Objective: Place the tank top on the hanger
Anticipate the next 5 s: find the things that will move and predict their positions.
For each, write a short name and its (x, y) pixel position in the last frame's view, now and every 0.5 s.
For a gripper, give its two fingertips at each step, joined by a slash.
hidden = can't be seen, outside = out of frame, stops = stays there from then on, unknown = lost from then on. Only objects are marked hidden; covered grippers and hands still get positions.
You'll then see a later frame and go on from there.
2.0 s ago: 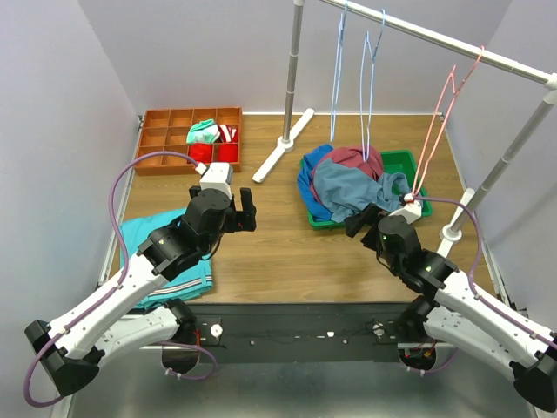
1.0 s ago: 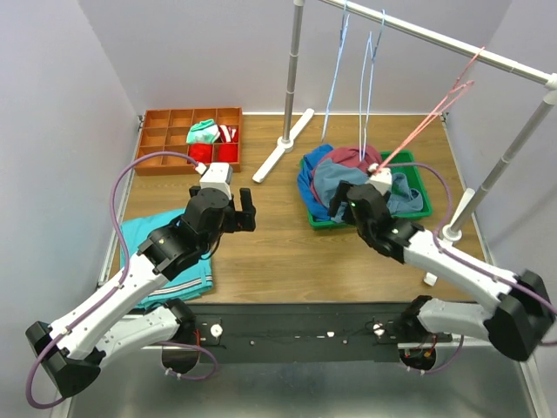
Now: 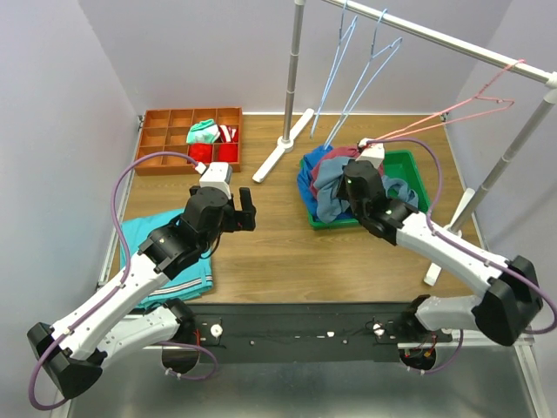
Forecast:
grey-blue tank top: (353, 188) (352, 200) (352, 205) (328, 187) (316, 164) (292, 174) (287, 245) (284, 246) (271, 255) (263, 269) (263, 270)
pink wire hanger: (458, 111) (489, 129) (493, 127) (491, 135) (496, 128) (481, 132) (491, 141) (481, 139) (485, 138) (487, 133) (485, 130)
robot's left gripper: (223, 207)/(254, 208) (224, 207)/(255, 208) (224, 207)/(254, 208) (223, 206)/(254, 208) (223, 206)/(253, 207) (220, 204)/(250, 204) (221, 229)/(246, 225) (251, 237)/(274, 233) (219, 213)/(245, 203) (224, 232)/(247, 227) (259, 228)/(281, 229)
robot's right gripper: (342, 178)/(342, 178) (337, 191)/(337, 191) (332, 202)/(332, 202) (328, 164)/(328, 164) (322, 130)/(322, 130) (312, 136)/(312, 136) (321, 231)/(336, 232) (310, 247)/(325, 249) (252, 271)/(252, 271) (280, 285)/(302, 281) (312, 254)/(330, 259)

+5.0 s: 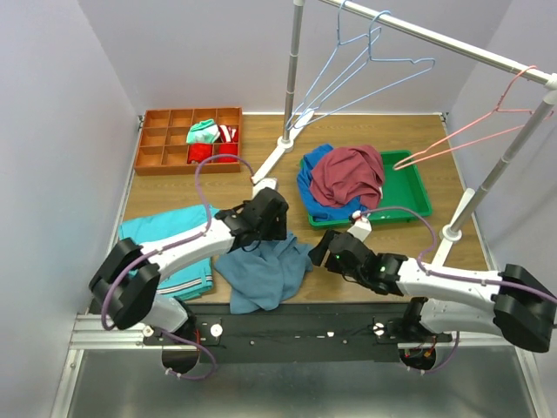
grey-blue tank top: (263, 270) (263, 270) (258, 219) (272, 220) (281, 245) (282, 250) stops
robot's left gripper: (262, 229)/(283, 230) (280, 240)/(280, 240) (248, 171)/(248, 171) (226, 185)/(226, 185) (234, 255)/(252, 252) (243, 175)/(272, 176) (280, 96)/(307, 104) (315, 85)/(340, 96) (316, 93)/(325, 97) (319, 89)/(322, 91) (320, 84)/(324, 86)
robot's right gripper: (310, 253)/(329, 258) (305, 252)/(305, 252) (291, 181)/(291, 181) (316, 168)/(316, 168) (320, 277)/(333, 278) (320, 270)/(334, 270) (323, 269)/(338, 270) stops

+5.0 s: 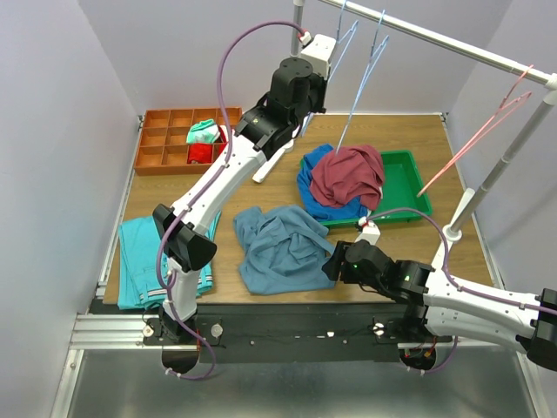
light blue wire hanger: (332, 67) (328, 63) (323, 59) (305, 79) (260, 152) (253, 211) (263, 238) (271, 248) (280, 248) (291, 245) (304, 241)
pink wire hanger: (485, 135) (485, 134) (486, 132) (486, 132) (486, 133) (485, 134) (484, 135) (483, 135) (483, 136) (482, 140) (482, 146)
robot's left gripper: (320, 84)/(324, 86) (326, 92)/(326, 92) (320, 76)/(320, 76) (301, 97)/(301, 97) (252, 152)/(252, 152) (243, 227)/(243, 227) (238, 256)/(238, 256) (247, 270)/(247, 270) (255, 269)/(255, 269) (273, 261)/(273, 261) (296, 259)/(296, 259)
robot's right gripper: (324, 267)/(339, 268) (324, 268)/(342, 269) (324, 267)/(342, 268) (323, 265)/(342, 265) (324, 262)/(342, 263) (325, 260)/(343, 260) (323, 254)/(339, 254) (330, 249)/(334, 249) (332, 243)/(332, 243) (331, 230)/(331, 230) (340, 228)/(341, 228)

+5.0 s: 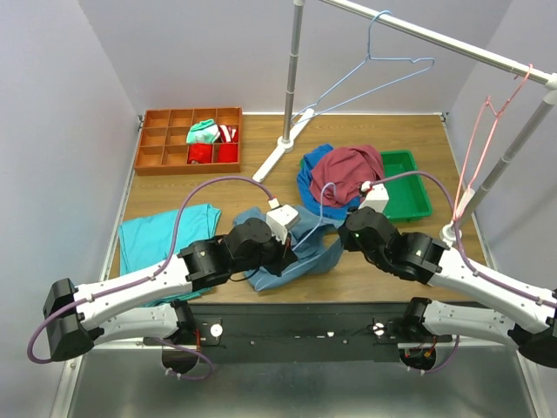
light blue wire hanger: (305, 240) (311, 243) (316, 245) (317, 245) (319, 244) (320, 244) (319, 243) (317, 242) (314, 241) (305, 239) (303, 239)
robot's left gripper: (297, 257)/(297, 257) (303, 255)/(303, 255) (303, 261)/(303, 261) (305, 263)/(305, 263) (295, 253)/(304, 260) (261, 251)/(267, 252) (244, 262)/(256, 261) (256, 254)/(256, 254) (262, 251)/(262, 251) (266, 244)/(266, 244) (258, 253)/(267, 253)
robot's right gripper: (340, 229)/(344, 229) (327, 231)/(343, 227) (320, 224)/(336, 220) (321, 225)/(328, 224) (330, 222)/(330, 222) (334, 221)/(334, 221) (339, 219)/(339, 219) (343, 218)/(343, 218) (345, 216)/(345, 216) (330, 216)/(330, 216) (328, 215)/(328, 215)

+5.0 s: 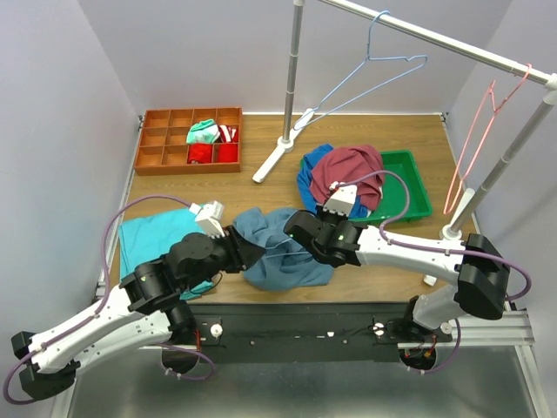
grey-blue tank top: (284, 249) (284, 250) (284, 248) (287, 246) (289, 246) (292, 248) (292, 249) (292, 249) (290, 248) (278, 234) (249, 178)
light blue wire hanger: (303, 239) (306, 235) (297, 228) (295, 230) (298, 233) (296, 233) (292, 235) (290, 232) (285, 224) (270, 200) (230, 127)
robot's left gripper: (259, 250)/(266, 250) (249, 246)/(262, 248) (252, 218)/(265, 225) (274, 221)/(287, 233) (277, 226)/(290, 238) (270, 246)/(282, 258) (268, 249)/(280, 261) (270, 252)/(276, 257) (266, 251)/(266, 251) (252, 240)/(252, 240) (212, 194)/(212, 194)
robot's right gripper: (328, 215)/(328, 215) (323, 211)/(323, 211) (316, 197)/(316, 197) (318, 192)/(318, 192) (320, 192)/(320, 192) (316, 193)/(316, 193) (310, 195)/(310, 195) (308, 193)/(308, 193) (291, 196)/(308, 194) (281, 202)/(308, 197) (283, 198)/(310, 193)

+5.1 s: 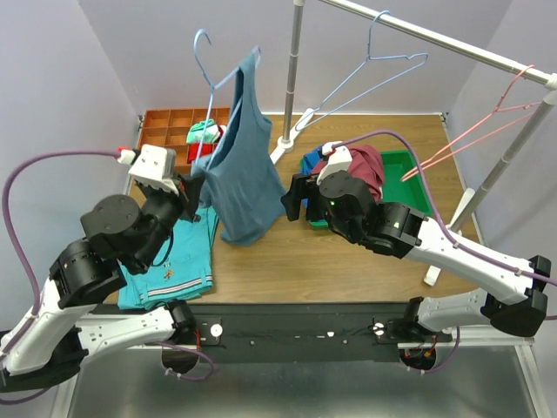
grey-blue tank top: (241, 164) (238, 139) (259, 152) (266, 135) (274, 124) (275, 132) (284, 121) (291, 118) (295, 121) stops
light blue wire hanger: (220, 109) (245, 73) (261, 84) (271, 61) (278, 50) (282, 57) (295, 46) (304, 46) (309, 53) (311, 57) (308, 57)
robot's left gripper: (203, 174)/(203, 174) (220, 145)/(220, 145) (227, 144)/(227, 144) (238, 112)/(238, 112) (243, 110)/(243, 110) (246, 105)/(246, 105) (260, 87)/(260, 87) (267, 84)/(267, 84) (269, 91)/(271, 93) (237, 73)/(270, 86) (232, 150)/(265, 156)
robot's right gripper: (283, 198)/(310, 192) (288, 209)/(315, 202) (298, 249)/(322, 242) (304, 261)/(328, 255) (305, 262)/(329, 257) (305, 265)/(329, 260) (305, 266)/(329, 261) (305, 266)/(329, 261) (305, 267)/(329, 262) (305, 266)/(329, 262) (303, 252)/(330, 249)

